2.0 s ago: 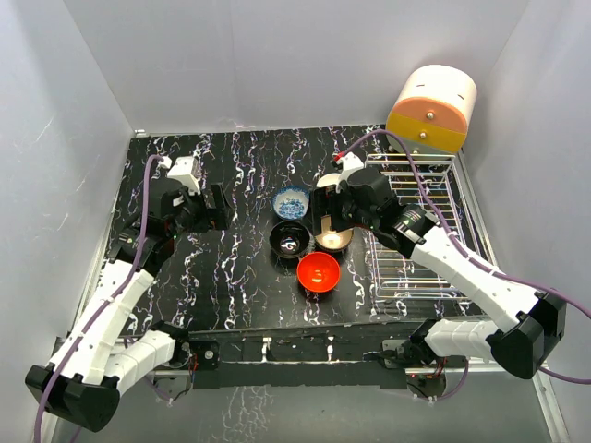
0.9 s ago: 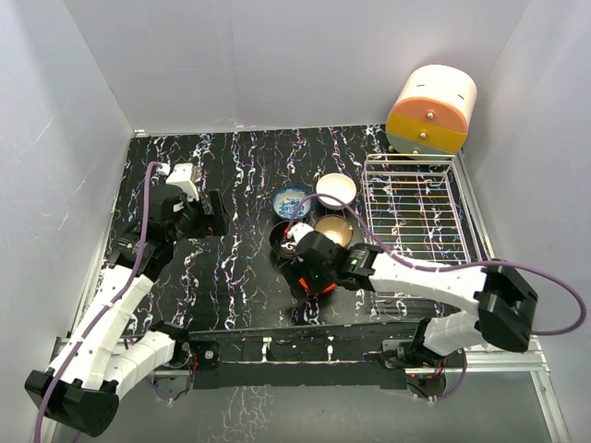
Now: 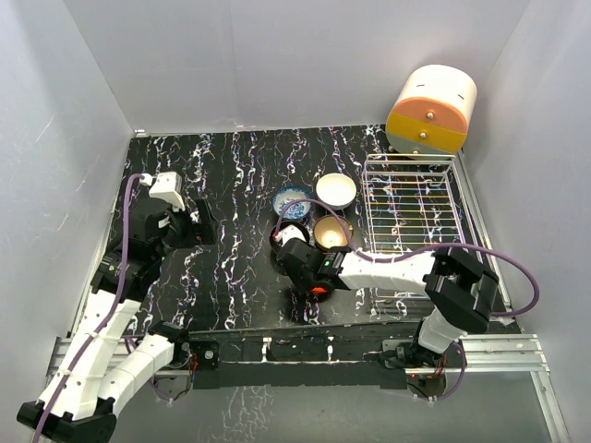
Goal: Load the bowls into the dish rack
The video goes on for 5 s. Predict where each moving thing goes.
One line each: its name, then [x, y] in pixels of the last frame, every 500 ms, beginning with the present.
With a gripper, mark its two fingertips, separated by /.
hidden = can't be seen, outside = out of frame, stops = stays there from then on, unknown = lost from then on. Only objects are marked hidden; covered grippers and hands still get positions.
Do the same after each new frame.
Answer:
red bowl: [318, 273] [315, 266] [314, 269] [357, 188] [387, 184] [392, 187] [389, 193] [388, 199] [394, 202] [395, 200] [399, 190]
robot's right gripper: [299, 282]/[305, 278] [301, 275]/[303, 274] [289, 277]/[291, 276] [343, 184]/[344, 184] [382, 173]/[383, 174] [389, 179]/[389, 180] [386, 184]/[386, 185] [389, 186]/[389, 186] [393, 190]/[394, 192] [397, 188]/[397, 189] [401, 175]/[401, 176]

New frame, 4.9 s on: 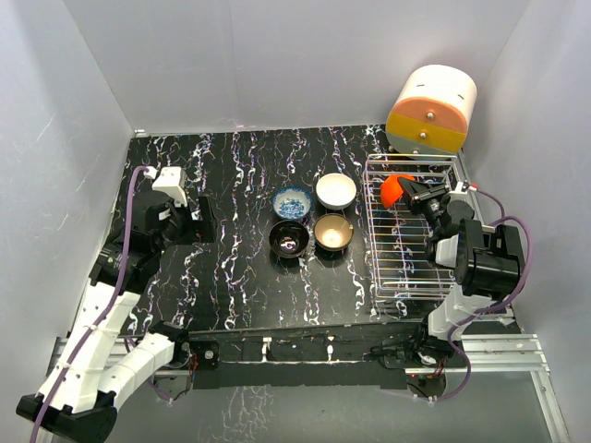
red bowl: [398, 190] [403, 191] [408, 191] [410, 194] [412, 199] [411, 206] [412, 215] stops
robot's right gripper: [400, 177]/[400, 178] [403, 175]/[402, 176] [407, 179]/[407, 181] [406, 187]/[405, 191] [403, 197]/[404, 202] [402, 205]/[404, 216] [408, 197]/[414, 209] [407, 194]/[423, 202] [403, 205]/[435, 215] [398, 206]/[428, 215] [402, 203]/[428, 210]

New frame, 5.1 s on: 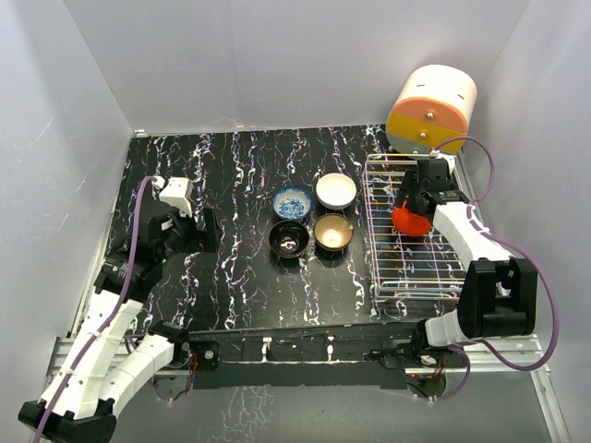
red bowl: [412, 219] [411, 217] [416, 210] [421, 201] [427, 192] [430, 188] stops
robot's left gripper: [188, 226]/[221, 230] [188, 226]/[221, 229] [186, 227]/[219, 230] [187, 227]/[220, 230] [188, 224]/[221, 227] [189, 220]/[222, 224] [190, 221]/[223, 224] [189, 221]/[222, 223] [180, 222]/[214, 222] [158, 220]/[194, 216] [153, 222]/[190, 217]
robot's right gripper: [404, 203]/[428, 210] [409, 203]/[427, 209] [412, 198]/[427, 204] [424, 184]/[438, 190] [429, 177]/[443, 184] [432, 174]/[446, 180] [422, 163]/[450, 176] [352, 179]/[383, 180] [287, 245]/[311, 232] [270, 257]/[289, 243] [277, 254]/[280, 251]

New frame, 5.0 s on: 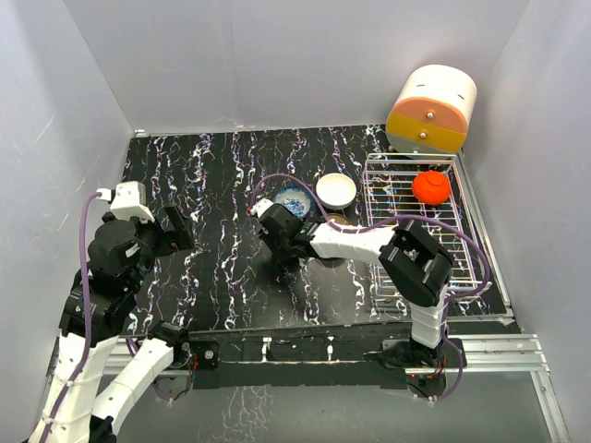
black bowl with tan exterior: [289, 240] [289, 245] [313, 203] [382, 196] [391, 198] [392, 200] [394, 204] [401, 210] [395, 209] [401, 185] [395, 181]
robot's right gripper: [276, 253]/[279, 250] [270, 257]/[272, 255] [299, 206]/[301, 206] [387, 180]/[387, 181] [391, 186]/[390, 187] [392, 187]/[392, 188] [394, 191]/[393, 192] [399, 197]/[399, 199] [399, 196]/[399, 197] [406, 173]/[406, 174] [397, 168]/[396, 169]

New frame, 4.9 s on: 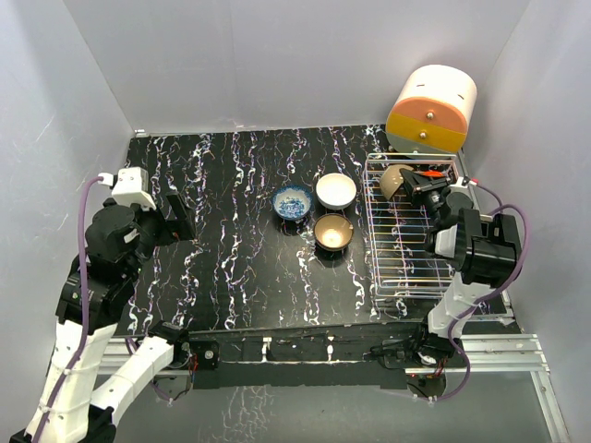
black bowl with tan exterior: [397, 182] [388, 180] [388, 186] [392, 192] [393, 196] [387, 189] [390, 191] [390, 192] [394, 188] [395, 185] [396, 182]
robot's right gripper: [401, 170]/[401, 171] [391, 168]/[390, 169] [393, 177]/[392, 178] [401, 182]/[401, 183] [400, 188]/[400, 189] [394, 180]/[394, 181] [397, 187]/[397, 188] [397, 191]/[396, 196] [400, 202]/[400, 210] [407, 178]/[414, 189] [385, 171]/[398, 176]

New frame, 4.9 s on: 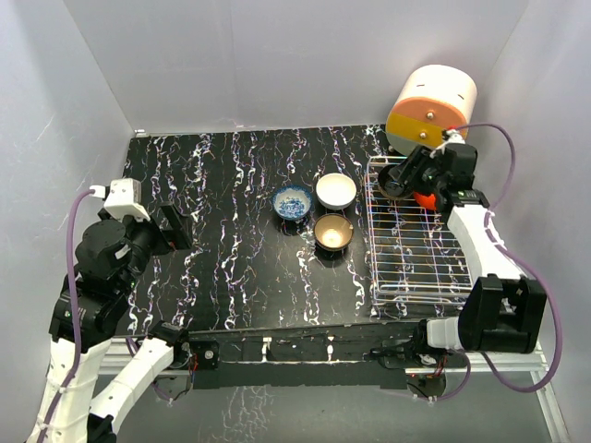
black bowl with tan exterior: [396, 182] [396, 182] [396, 182] [393, 181] [392, 181] [393, 189] [396, 200] [395, 203] [393, 204] [393, 203] [391, 193]
robot's right gripper: [391, 172]/[404, 178] [375, 181]/[391, 185] [375, 181]/[388, 183] [376, 185]/[385, 185] [383, 182]/[386, 183] [378, 181]/[379, 181] [396, 192]/[396, 193] [399, 192]/[399, 192] [400, 192]/[400, 193] [402, 191]/[402, 192] [401, 182]/[401, 182]

